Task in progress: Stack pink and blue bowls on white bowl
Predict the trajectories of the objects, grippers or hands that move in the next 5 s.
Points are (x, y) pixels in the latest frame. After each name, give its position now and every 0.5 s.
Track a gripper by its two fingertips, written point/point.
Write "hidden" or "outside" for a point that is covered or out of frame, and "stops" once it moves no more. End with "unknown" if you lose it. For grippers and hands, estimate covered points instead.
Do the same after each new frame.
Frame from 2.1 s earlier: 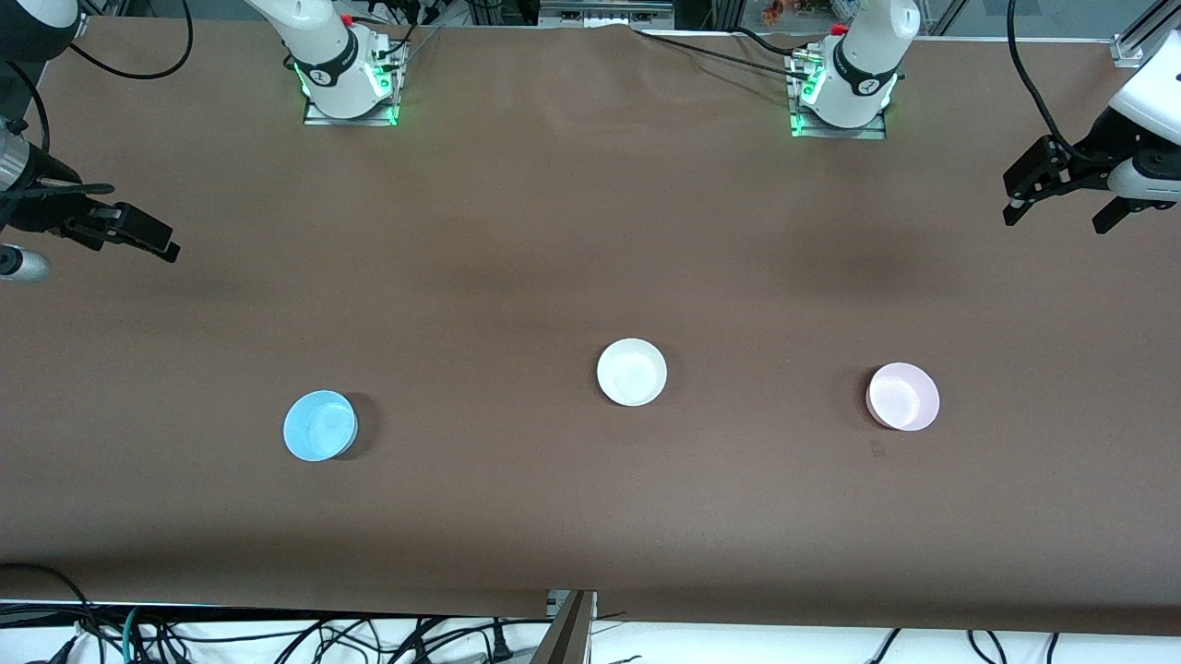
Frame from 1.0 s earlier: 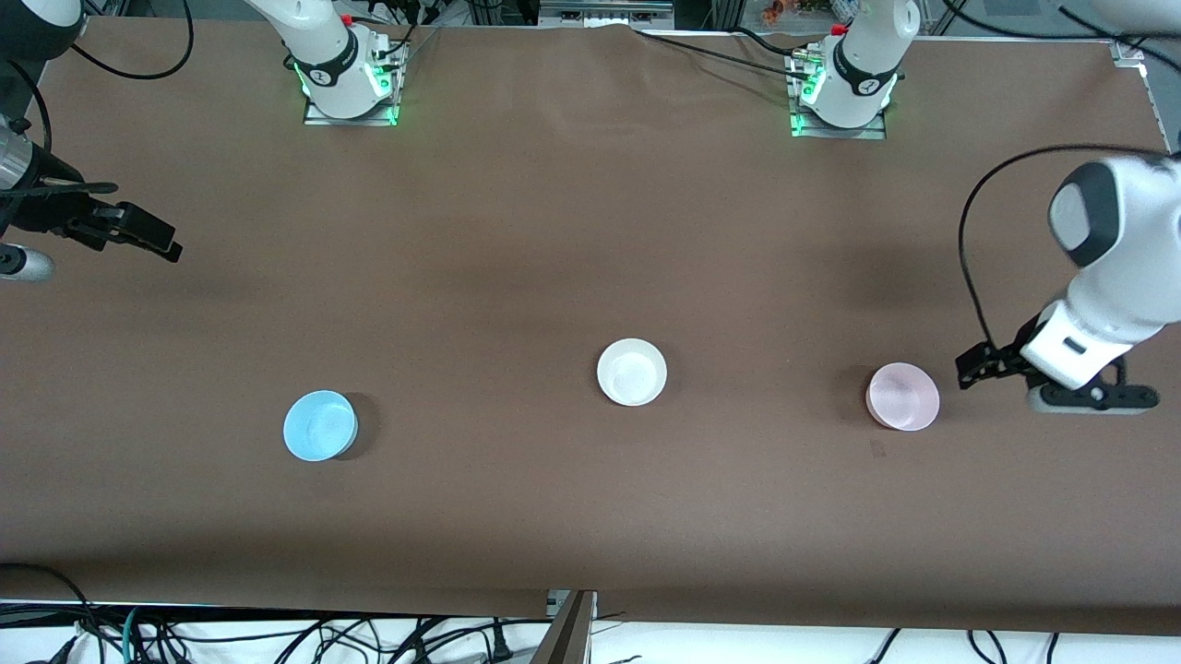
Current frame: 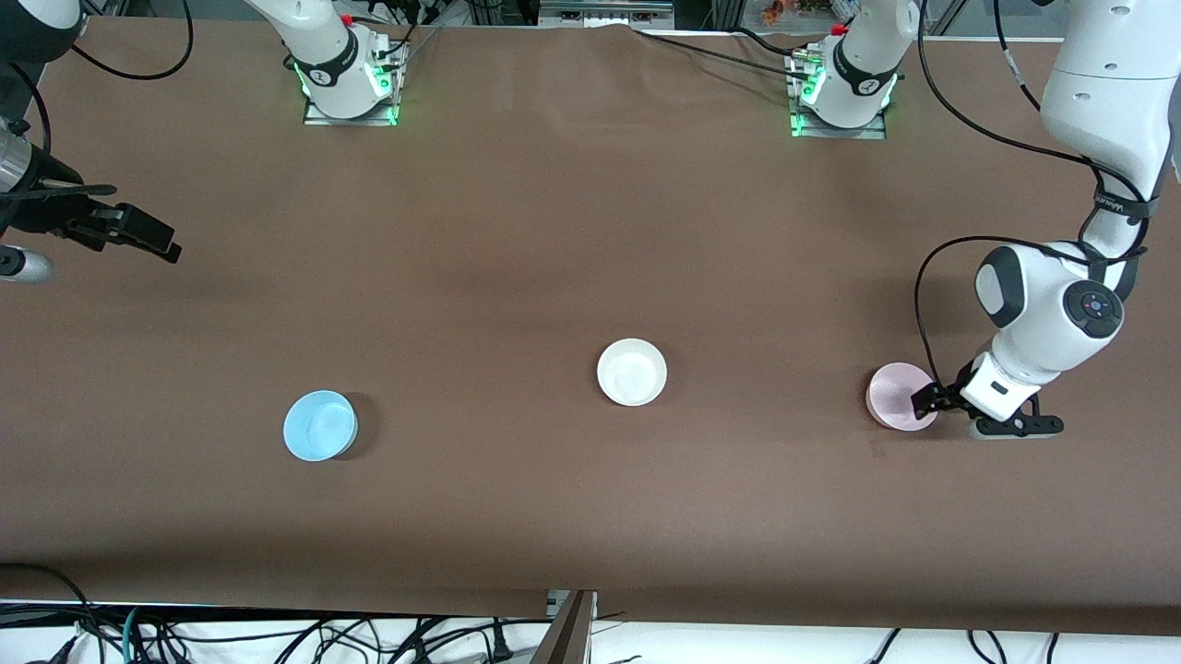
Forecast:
pink bowl: (902, 397) (902, 397) (902, 397) (898, 398) (867, 390) (809, 376) (698, 356) (648, 365) (629, 369) stops
robot's left gripper: (918, 416)/(968, 415) (904, 402)/(950, 400) (927, 402)/(939, 402) (932, 400)/(932, 400) (927, 394)/(928, 393) (826, 364)/(826, 363) (718, 334)/(719, 333) (673, 346)/(674, 345) (653, 350)/(654, 349) stops
robot's right gripper: (105, 245)/(173, 256) (108, 247)/(175, 258) (107, 247)/(175, 258) (107, 247)/(175, 258) (108, 252)/(176, 262) (159, 318)/(221, 328) (229, 400)/(282, 405) (247, 425)/(291, 427) (267, 425)/(295, 427) (286, 425)/(297, 426) (287, 431)/(288, 431)

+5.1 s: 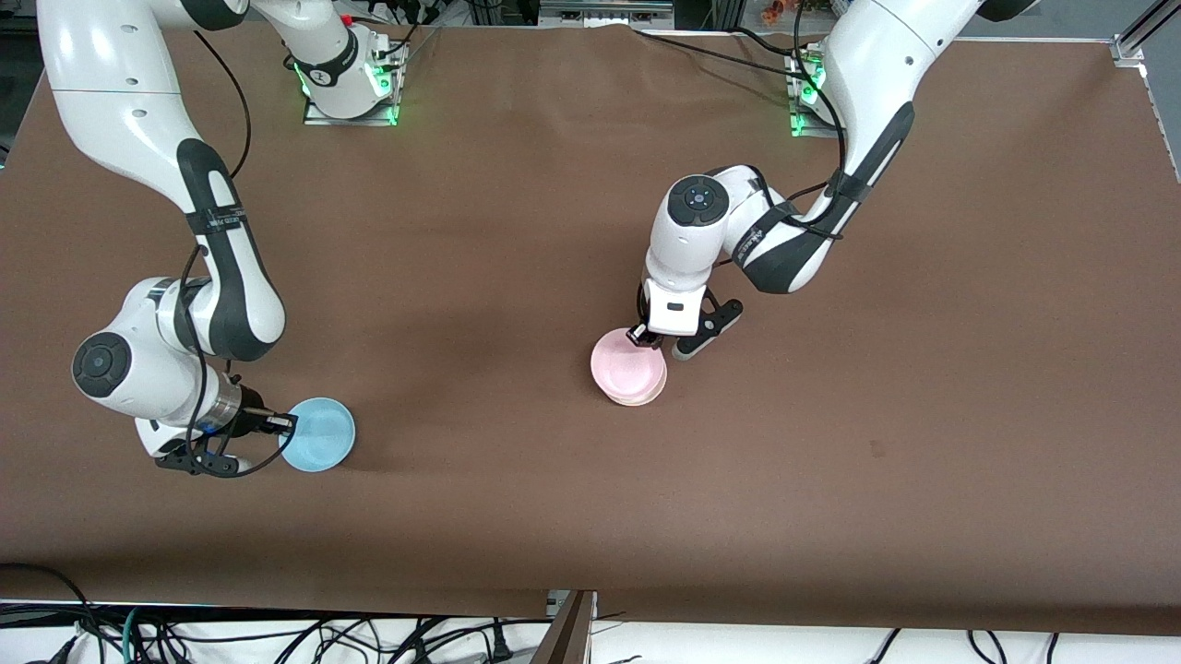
blue bowl: (317, 433) (339, 438) (374, 443) (408, 444) (497, 438) (565, 420) (615, 398) (630, 384) (633, 377) stops
robot's left gripper: (650, 344)/(651, 343) (653, 351)/(654, 350) (649, 353)/(652, 351) (644, 368)/(663, 353) (689, 399)/(707, 380) (809, 390)/(835, 367) (976, 381)/(1013, 364) (980, 369)/(1019, 355) (989, 367)/(1030, 356) (990, 362)/(1036, 355) (987, 352)/(1042, 350)
robot's right gripper: (286, 431)/(288, 431) (307, 430)/(309, 431) (341, 432)/(343, 433) (377, 428)/(379, 429) (465, 419)/(465, 420) (593, 395)/(593, 396) (612, 372)/(613, 373) (610, 363)/(611, 364) (614, 354)/(615, 355) stops

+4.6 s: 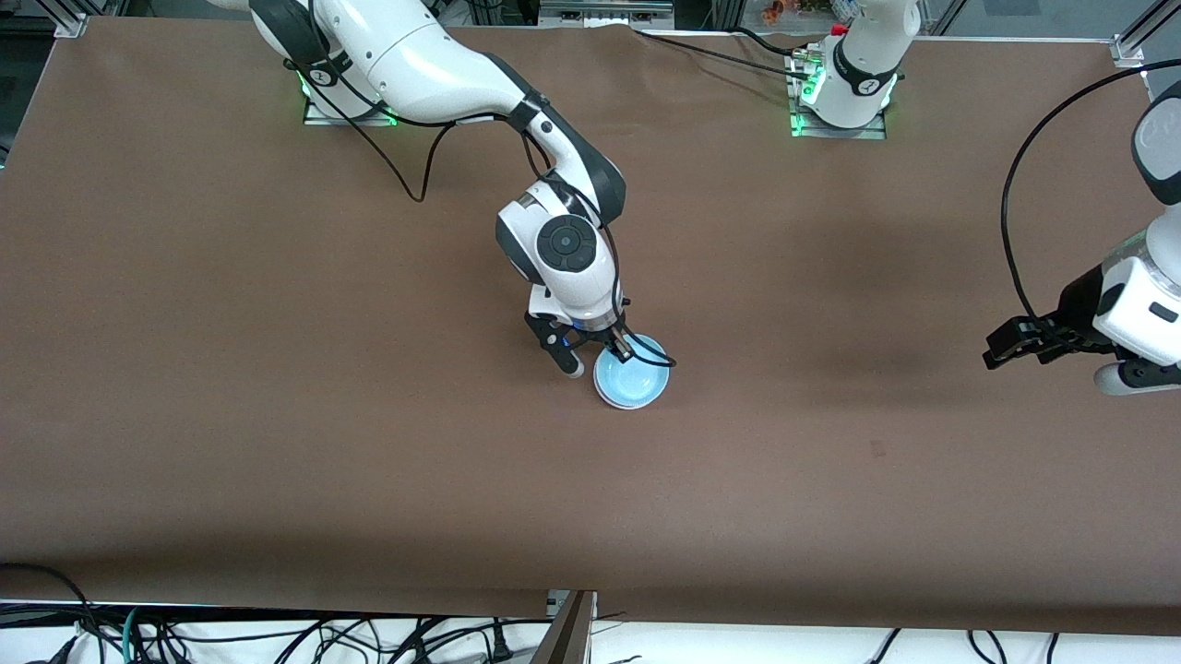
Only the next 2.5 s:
robot's right gripper: (612, 347)/(613, 349) (610, 349)/(611, 350) (606, 351)/(607, 353) (595, 347)/(613, 370) (534, 364)/(566, 406) (350, 356)/(405, 380)

